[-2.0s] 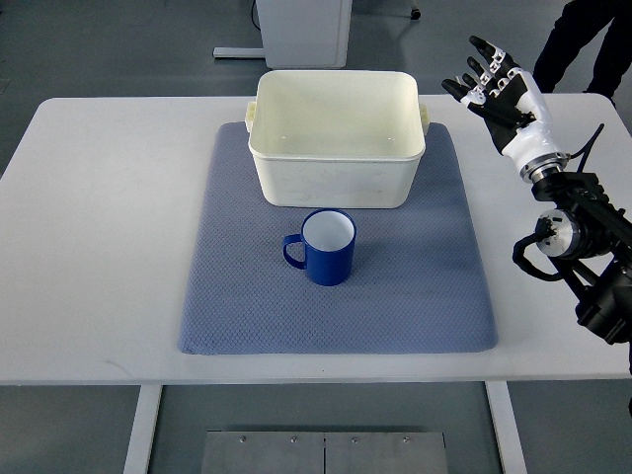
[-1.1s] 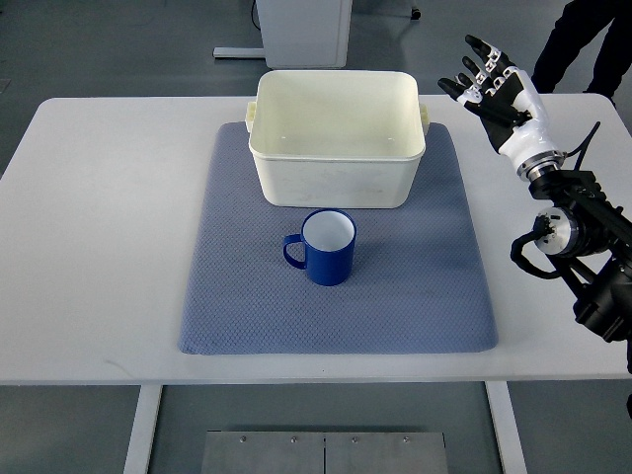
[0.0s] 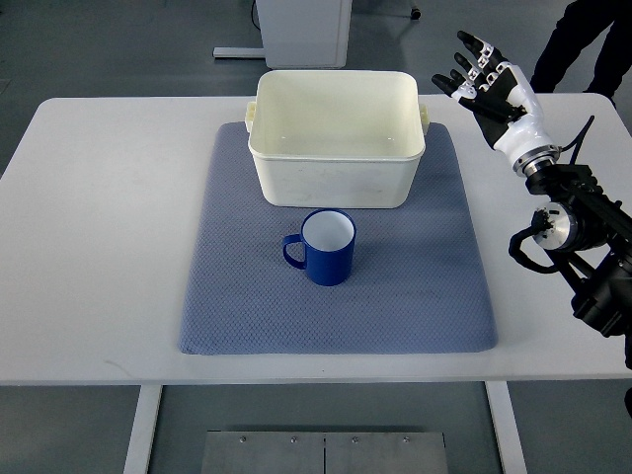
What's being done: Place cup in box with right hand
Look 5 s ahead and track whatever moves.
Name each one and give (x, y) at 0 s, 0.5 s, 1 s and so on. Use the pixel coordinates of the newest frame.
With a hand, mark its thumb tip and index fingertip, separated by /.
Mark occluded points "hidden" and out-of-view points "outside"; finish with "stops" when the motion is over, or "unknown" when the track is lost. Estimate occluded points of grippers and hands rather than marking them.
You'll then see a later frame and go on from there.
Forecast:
black and white robot hand: (433, 78)/(458, 33) (407, 70)/(425, 13) (358, 99)/(362, 24) (318, 173)/(306, 80) (295, 225)/(277, 125) (300, 243)/(286, 151) (306, 252)/(296, 165) (310, 255)/(304, 172) (310, 263)/(306, 182) (308, 270)/(307, 190) (307, 276)/(309, 199)

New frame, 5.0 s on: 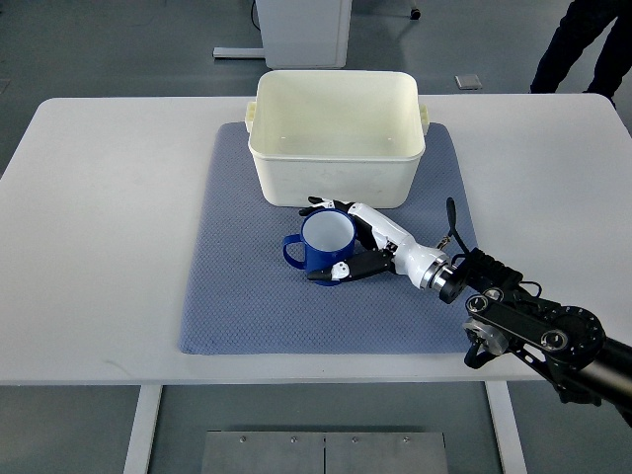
blue mug: (326, 247) (325, 247) (319, 240) (340, 150) (362, 60) (356, 63) (343, 89) (336, 106) (316, 145) (306, 141) (308, 141)
black and white robot hand: (307, 276)/(309, 199) (307, 276)/(306, 210) (299, 261)/(297, 209) (317, 169)/(320, 116) (335, 76)/(344, 22) (329, 78)/(339, 27) (317, 103)/(328, 57) (315, 115)/(325, 68) (313, 129)/(318, 67) (327, 107)/(331, 41) (405, 71)/(421, 11)

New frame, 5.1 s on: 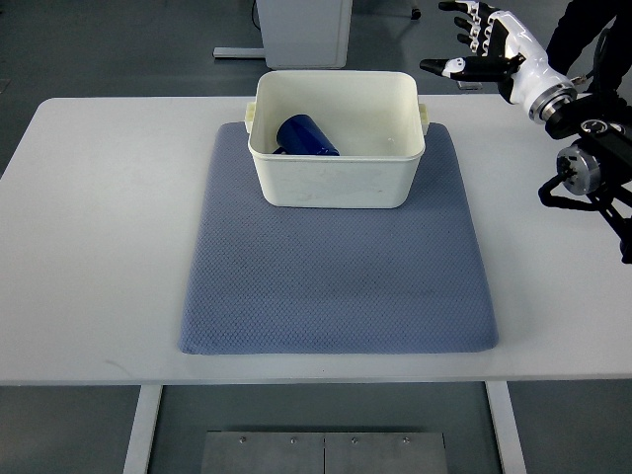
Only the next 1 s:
black and white robot hand: (421, 64)/(439, 5) (461, 83)/(488, 40) (481, 91)/(510, 59)

